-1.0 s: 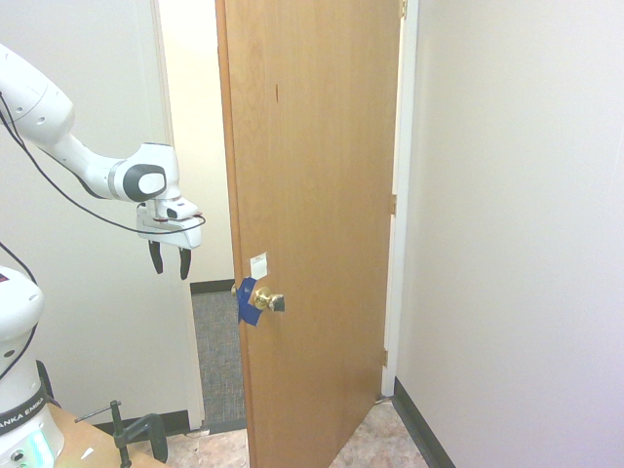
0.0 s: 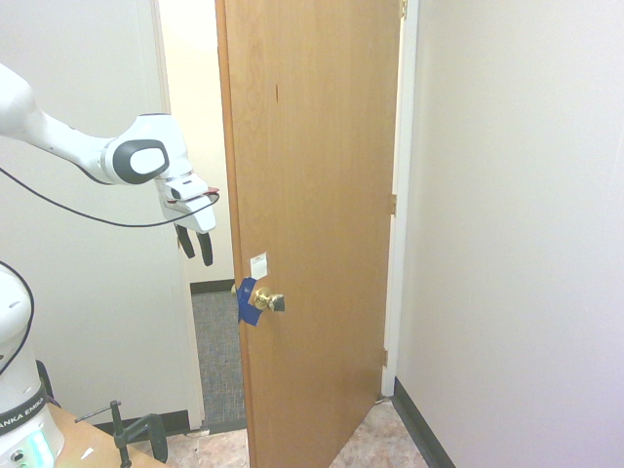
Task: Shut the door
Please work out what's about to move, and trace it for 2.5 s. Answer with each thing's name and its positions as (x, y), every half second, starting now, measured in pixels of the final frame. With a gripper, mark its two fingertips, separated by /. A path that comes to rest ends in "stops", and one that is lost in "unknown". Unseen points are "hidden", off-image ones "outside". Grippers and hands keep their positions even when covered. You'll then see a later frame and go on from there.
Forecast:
wooden door: (311, 214) (311, 214) (311, 214) (310, 214) (295, 212) (286, 205)
robot gripper: (192, 257)/(209, 265) (216, 268)/(230, 284) (244, 283)/(250, 298) (263, 285)/(274, 300) (224, 261)/(239, 269) (189, 236)/(207, 240)

